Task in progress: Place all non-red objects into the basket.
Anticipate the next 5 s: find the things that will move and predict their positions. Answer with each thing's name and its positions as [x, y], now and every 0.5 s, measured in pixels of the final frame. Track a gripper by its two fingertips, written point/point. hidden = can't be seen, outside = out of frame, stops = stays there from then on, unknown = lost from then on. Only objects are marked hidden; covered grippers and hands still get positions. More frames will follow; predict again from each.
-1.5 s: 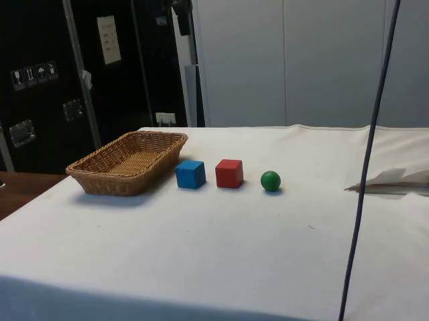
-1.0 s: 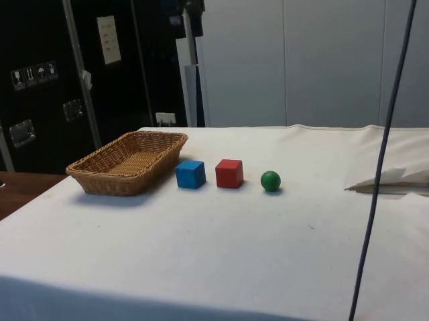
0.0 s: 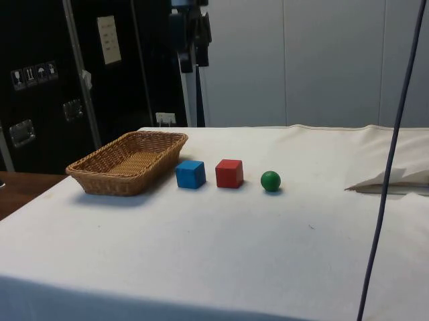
blue cube: [190, 175] [190, 175] [190, 175] [190, 175] [190, 175] [190, 175] [190, 175] [190, 175] [190, 175] [189, 175] [183, 164]
black robot gripper: [187, 72]/[203, 66] [186, 90]/[203, 82] [185, 109]/[202, 98] [184, 128]/[202, 114] [182, 141]/[199, 127] [180, 154]/[196, 140] [180, 162]/[195, 147] [179, 171]/[194, 156] [179, 179]/[193, 163] [180, 179]/[191, 167] [175, 169]/[186, 159]

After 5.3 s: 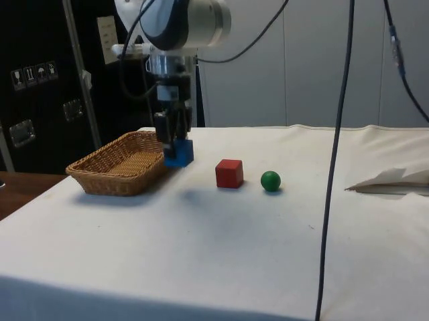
blue cube: [178, 153] [164, 138] [147, 132] [135, 137] [131, 150] [131, 167] stops
black robot gripper: [170, 158]/[182, 147] [156, 142]/[169, 132] [138, 136]/[152, 126] [125, 141]/[140, 132] [122, 155]/[136, 145] [121, 173]/[135, 162] [117, 169]/[139, 154] [116, 157]/[137, 146] [120, 149]/[141, 140] [132, 144]/[152, 133] [143, 131]/[161, 120]

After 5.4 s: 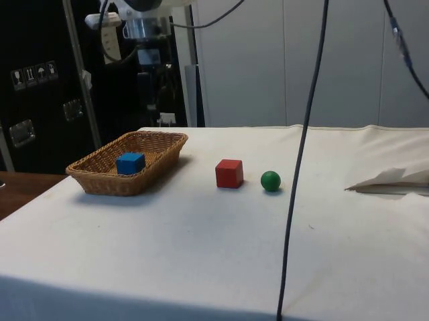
black robot gripper: [153, 119]/[170, 109] [167, 105]/[182, 100] [178, 103]/[193, 97] [189, 104]/[202, 97] [202, 108]/[214, 99] [221, 115]/[230, 106] [242, 126]/[248, 115] [260, 141]/[265, 129] [270, 155]/[274, 141] [271, 167]/[276, 152] [269, 179]/[276, 162]

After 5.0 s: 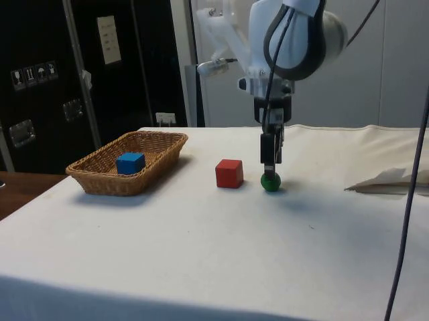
green ball: [271, 181] [271, 181] [271, 181] [271, 179] [264, 171] [253, 156] [238, 139] [224, 121] [213, 111] [205, 107] [195, 108]
black robot gripper: [269, 179]/[276, 162] [268, 184]/[276, 168] [267, 190]/[276, 173] [268, 189]/[274, 179] [261, 181]/[267, 171] [249, 167]/[256, 157] [234, 149]/[242, 140] [219, 131]/[227, 123] [208, 121]/[217, 114] [200, 116]/[208, 110] [190, 117]/[198, 110]

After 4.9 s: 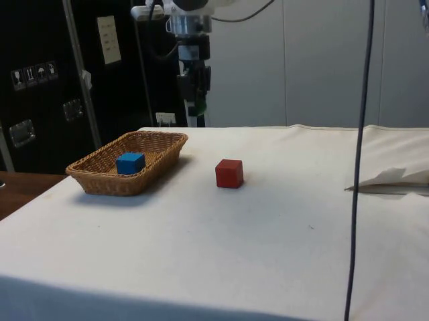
green ball: [197, 106] [187, 113] [177, 120] [169, 130] [162, 140] [158, 149] [160, 154] stops
black robot gripper: [192, 116]/[200, 109] [181, 122]/[191, 116] [170, 129]/[181, 122] [163, 139]/[174, 132] [156, 149]/[167, 142] [150, 157]/[163, 149] [144, 155]/[166, 146] [134, 141]/[156, 135] [127, 123]/[149, 120] [134, 106]/[154, 104] [146, 102]/[163, 98]

